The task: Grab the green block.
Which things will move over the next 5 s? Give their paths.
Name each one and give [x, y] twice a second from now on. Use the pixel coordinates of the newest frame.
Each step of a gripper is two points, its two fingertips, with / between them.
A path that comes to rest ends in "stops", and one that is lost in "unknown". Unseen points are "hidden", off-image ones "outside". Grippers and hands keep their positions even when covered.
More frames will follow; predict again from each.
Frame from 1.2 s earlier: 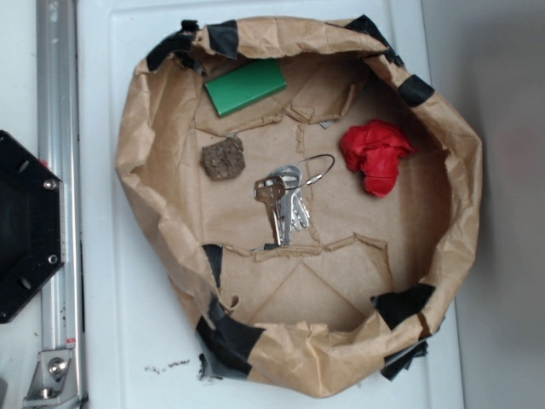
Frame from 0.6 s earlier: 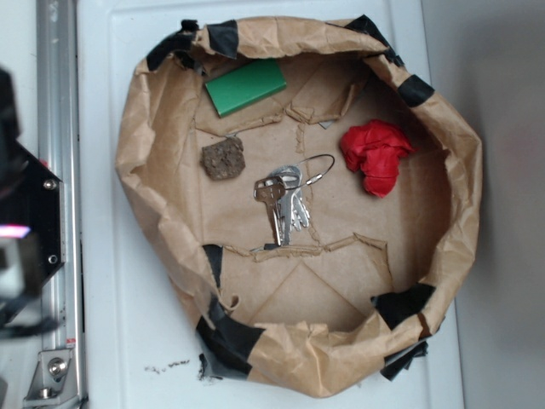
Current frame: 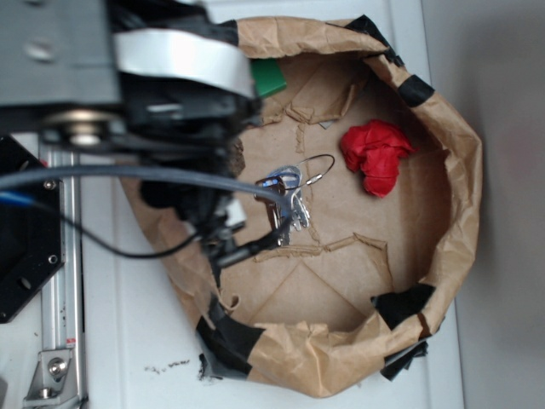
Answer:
brown rock: [223, 158] hidden hidden hidden [235, 161] [240, 158] [235, 156] [229, 154] [234, 152] [232, 153] [229, 155]
brown paper bag with black tape: [299, 204] [299, 204] [300, 201] [305, 200] [305, 199] [306, 198] [308, 198] stops
black robot gripper: [175, 186]/[169, 136] [267, 183]/[257, 137] [249, 176]/[232, 134] [215, 160]/[199, 118] [232, 154]/[213, 112] [249, 141]/[229, 98] [251, 128]/[235, 83] [248, 121]/[234, 74] [253, 118]/[238, 71] [254, 121]/[240, 73] [254, 120]/[243, 75]

